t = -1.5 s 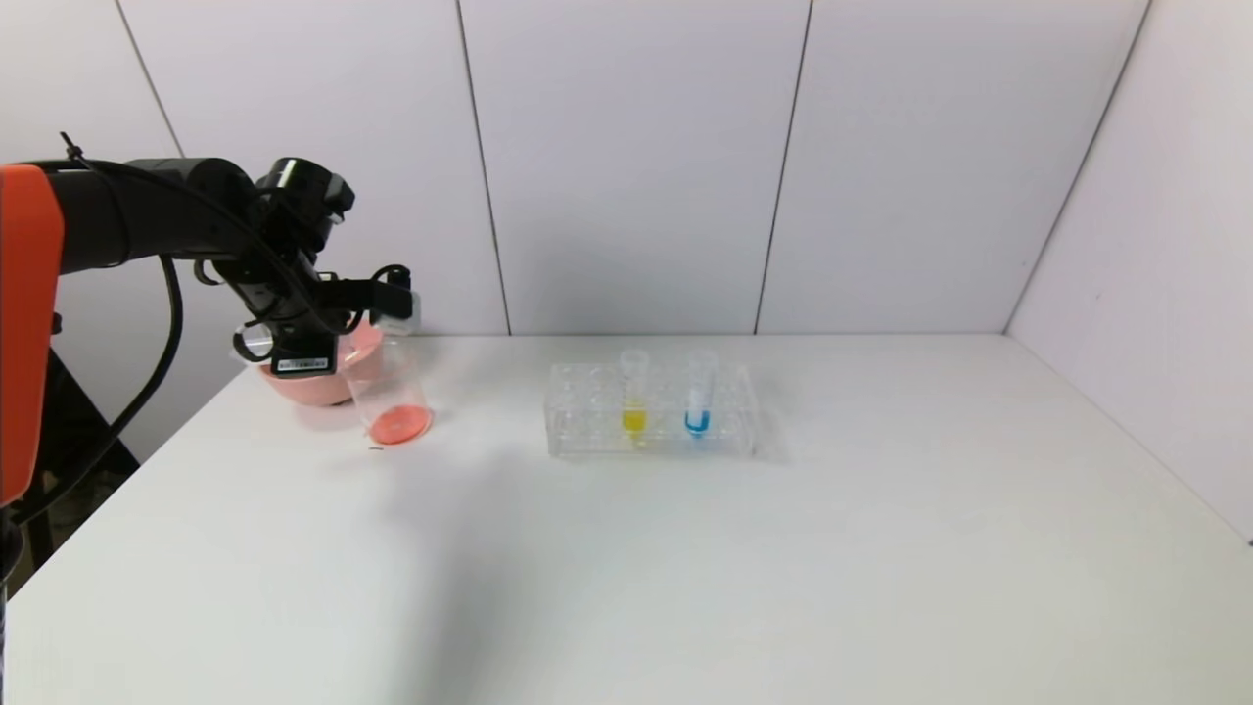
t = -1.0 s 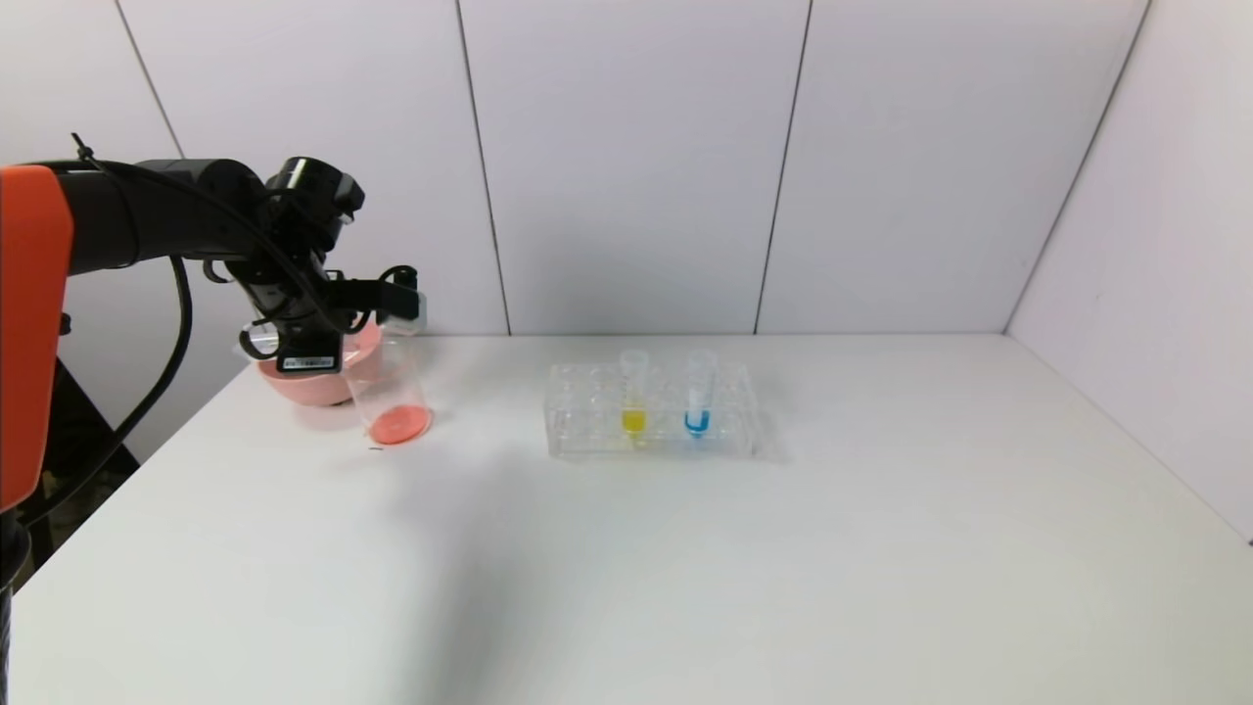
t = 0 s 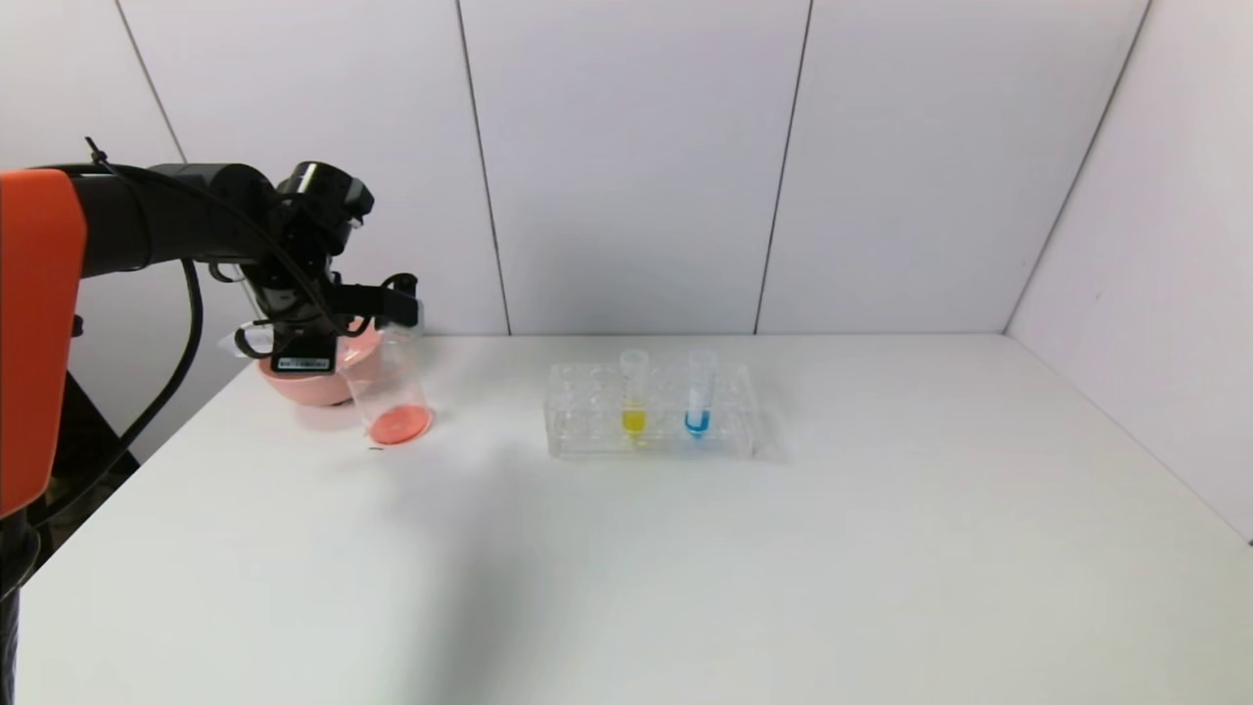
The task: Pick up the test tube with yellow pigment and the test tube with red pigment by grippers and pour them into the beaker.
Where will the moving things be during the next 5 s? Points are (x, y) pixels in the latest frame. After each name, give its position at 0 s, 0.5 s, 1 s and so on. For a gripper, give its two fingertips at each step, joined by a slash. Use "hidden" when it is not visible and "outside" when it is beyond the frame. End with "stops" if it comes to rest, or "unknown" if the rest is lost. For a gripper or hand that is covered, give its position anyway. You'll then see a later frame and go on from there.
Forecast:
clear test tube with red residue: (294, 335) (292, 335) (290, 335) (290, 335) (291, 335) (302, 328) (311, 313) (313, 280) (319, 261) (324, 242) (325, 249)
robot's left gripper: (320, 338)/(319, 357) (316, 336)/(314, 356) (313, 335)/(310, 356) (317, 335)/(315, 355) (320, 335)/(317, 355) (335, 330)/(336, 350) (351, 315)/(356, 333) (348, 272)/(359, 287) (344, 231)/(361, 239) (331, 197)/(351, 199) (310, 229)/(329, 227)

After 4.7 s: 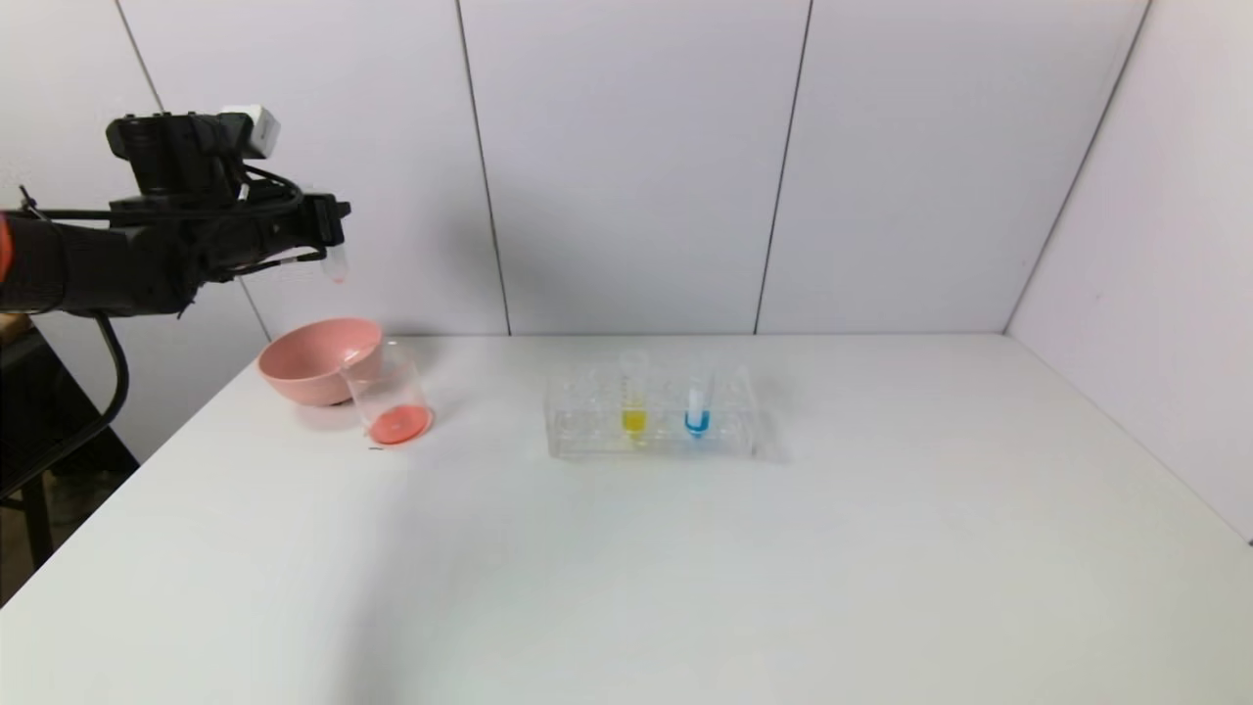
clear test tube with red residue: (327, 233) (324, 262) (322, 292) (320, 321) (330, 349) (333, 368) (335, 368) (335, 368) hidden hidden hidden
robot's left gripper: (317, 207)/(337, 206) (305, 249)/(324, 247) (306, 282)/(323, 280) (308, 292)/(326, 290) (288, 290)/(342, 283) (278, 267)/(349, 260) (269, 242)/(348, 237) (313, 242)/(397, 242) (389, 274)/(474, 289) (439, 306)/(526, 335) (493, 345)/(576, 383)

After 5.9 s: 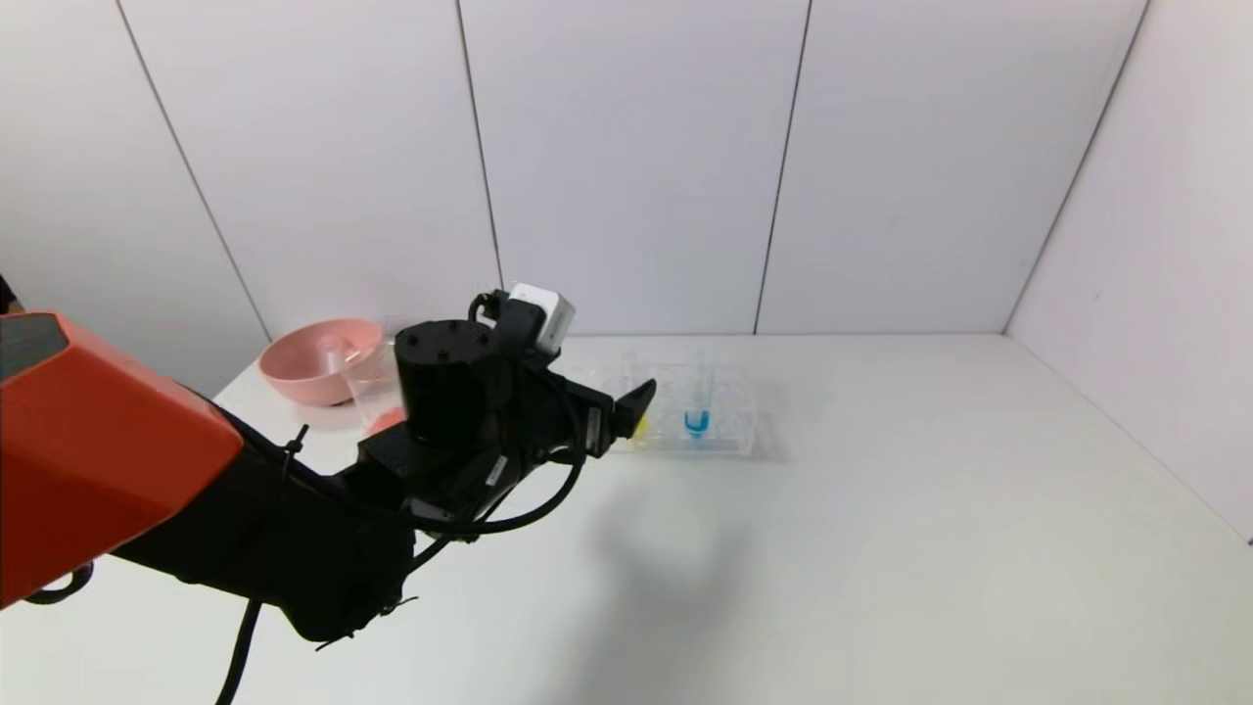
robot's left gripper: (564, 357)/(648, 385) (570, 352)/(656, 371) (580, 353)/(665, 366) (580, 354)/(663, 363) (581, 357)/(662, 365) (580, 357)/(661, 366) (584, 356)/(664, 364) (591, 357)/(671, 367) (599, 359)/(680, 369) (601, 360)/(681, 371) (621, 367)/(662, 373)

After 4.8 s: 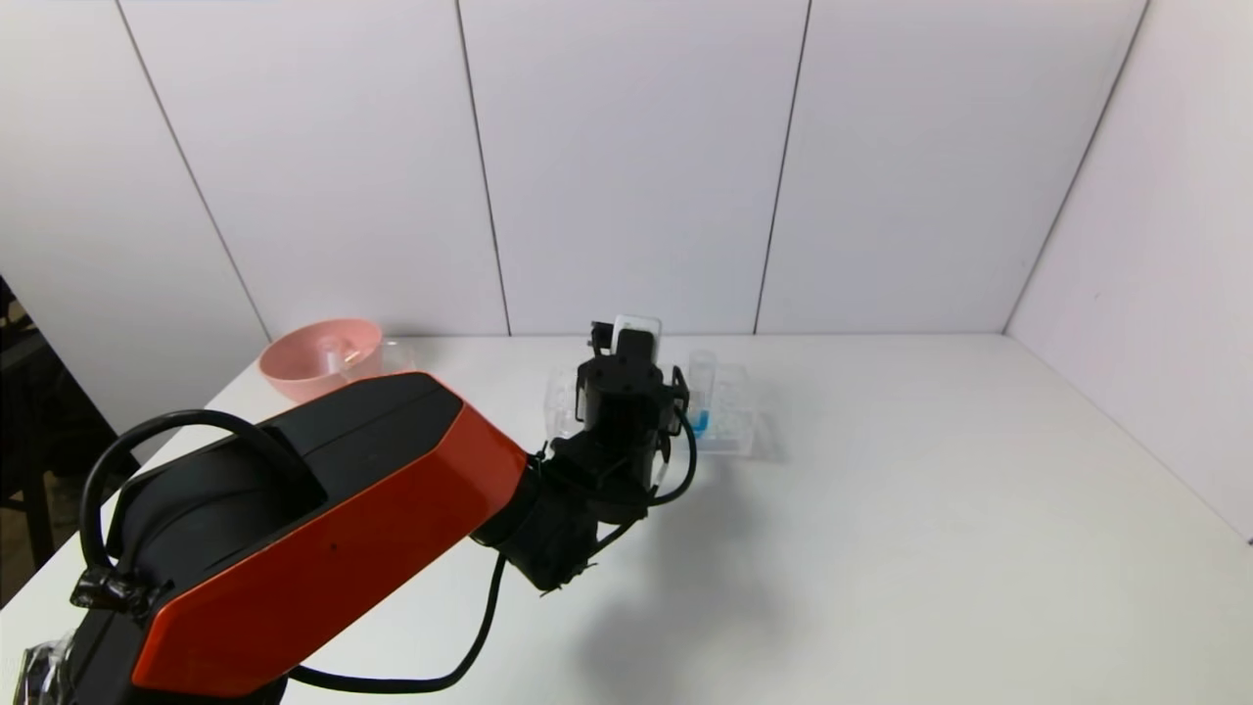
robot's left gripper: (608, 363)/(673, 372) (632, 370)/(652, 373) (633, 370)/(652, 373) (632, 363)/(651, 366) (631, 351)/(651, 354) (628, 339)/(649, 341) (629, 331)/(650, 334) (626, 318)/(647, 321) (618, 308)/(641, 311) (591, 272)/(614, 276) (543, 238)/(566, 241)

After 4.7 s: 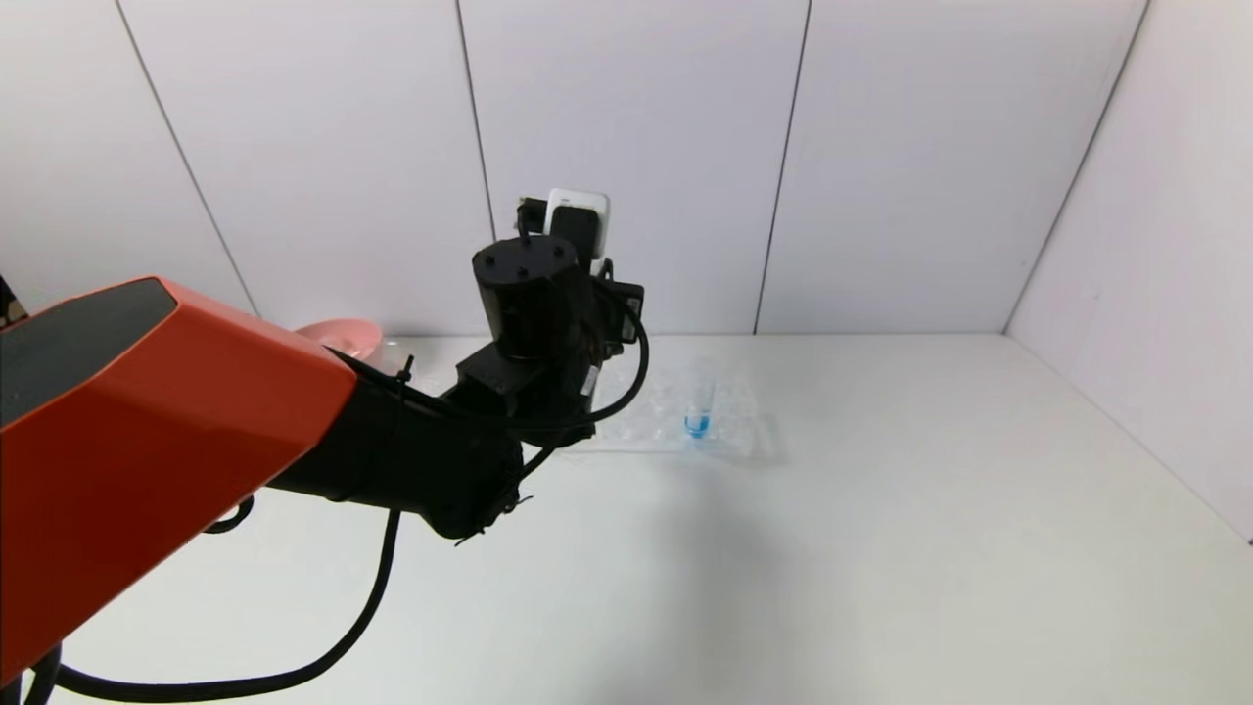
test tube with yellow liquid: hidden hidden hidden (378, 227) (326, 222) (293, 224) (283, 233) (285, 243) (270, 252) (252, 264) (264, 266)
robot's left gripper: (580, 260)/(603, 263) (519, 231)/(542, 233) (446, 210)/(469, 212) (374, 197)/(398, 198) (304, 191)/(329, 192) (269, 198)/(293, 200) (263, 204)/(287, 206) (274, 212)/(297, 214) (260, 230)/(283, 231) (245, 241)/(267, 242) (252, 243)/(274, 246)

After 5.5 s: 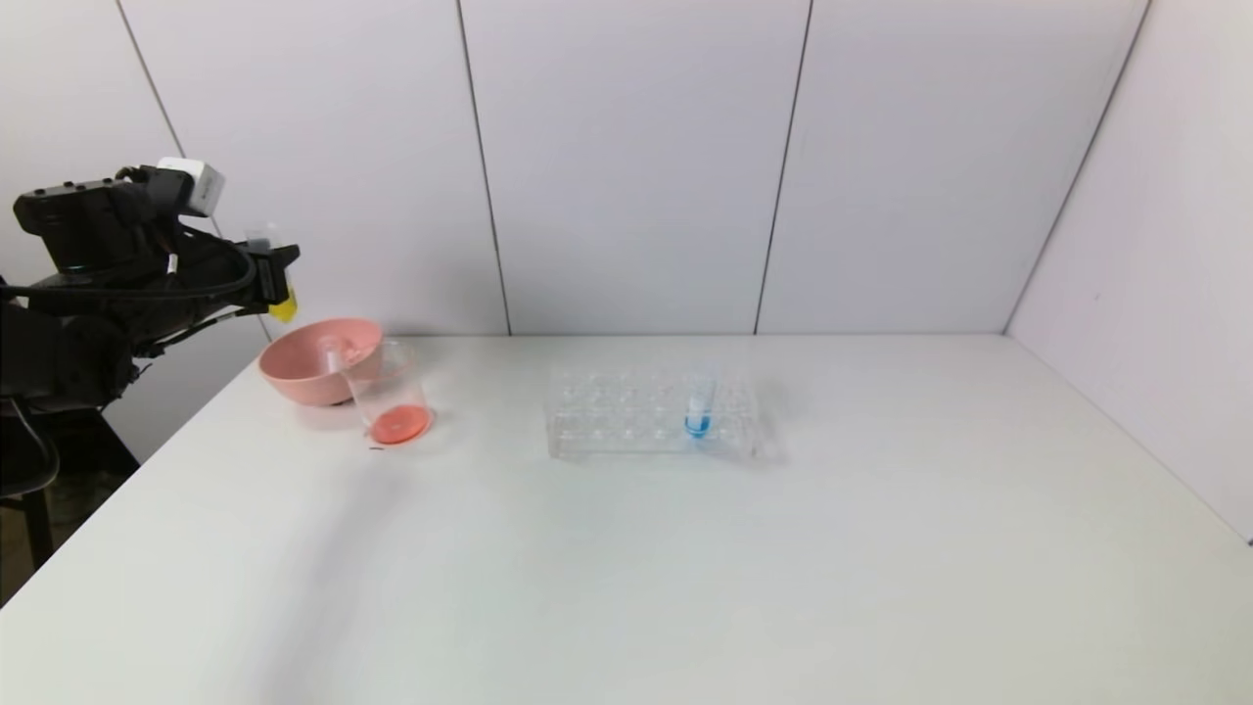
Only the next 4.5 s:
test tube with yellow liquid: (274, 272) (277, 279) (279, 285) (287, 291) (305, 294) (302, 310) (282, 320) (262, 323) (244, 325) (237, 323)
robot's left gripper: (272, 247)/(292, 250) (284, 250)/(302, 253) (282, 256)/(299, 261) (295, 264)/(310, 271) (314, 266)/(326, 274) (316, 285)/(326, 295) (303, 307)/(309, 321) (286, 310)/(291, 326) (269, 306)/(273, 324) (265, 307)/(268, 325)

